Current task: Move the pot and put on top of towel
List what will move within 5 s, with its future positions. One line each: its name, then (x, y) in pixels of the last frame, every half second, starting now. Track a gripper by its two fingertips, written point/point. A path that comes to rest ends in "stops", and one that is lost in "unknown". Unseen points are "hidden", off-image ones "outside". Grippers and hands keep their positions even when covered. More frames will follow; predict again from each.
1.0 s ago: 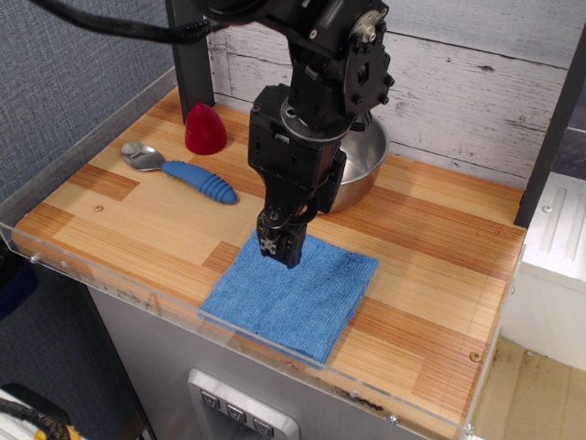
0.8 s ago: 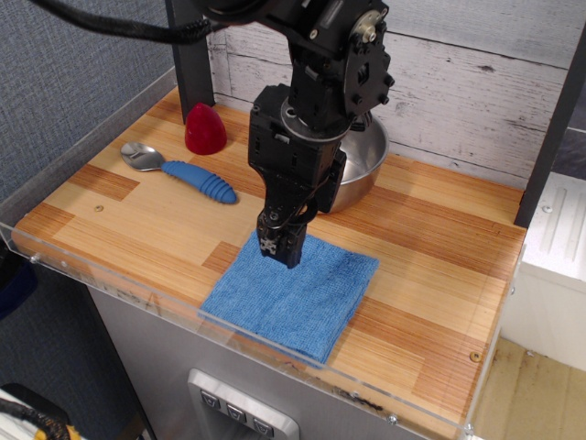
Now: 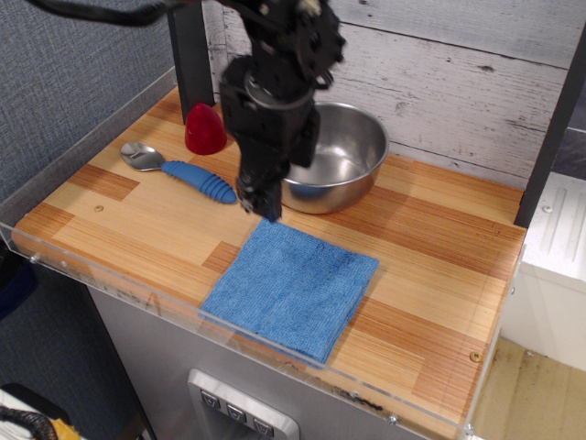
stainless steel pot: (321, 158) (321, 158) (321, 158) (324, 154) (326, 149) (333, 141) (350, 130) (330, 203) (315, 248) stops
black robot gripper: (269, 218)/(305, 165) (272, 210)/(309, 159) (284, 211)/(317, 163) (291, 208)/(315, 176) (298, 203)/(309, 185) (304, 191)/(315, 173) (310, 184)/(321, 166) (282, 262)/(295, 240) (264, 313)/(278, 290) (257, 333)/(281, 297) (241, 345)/(282, 292)

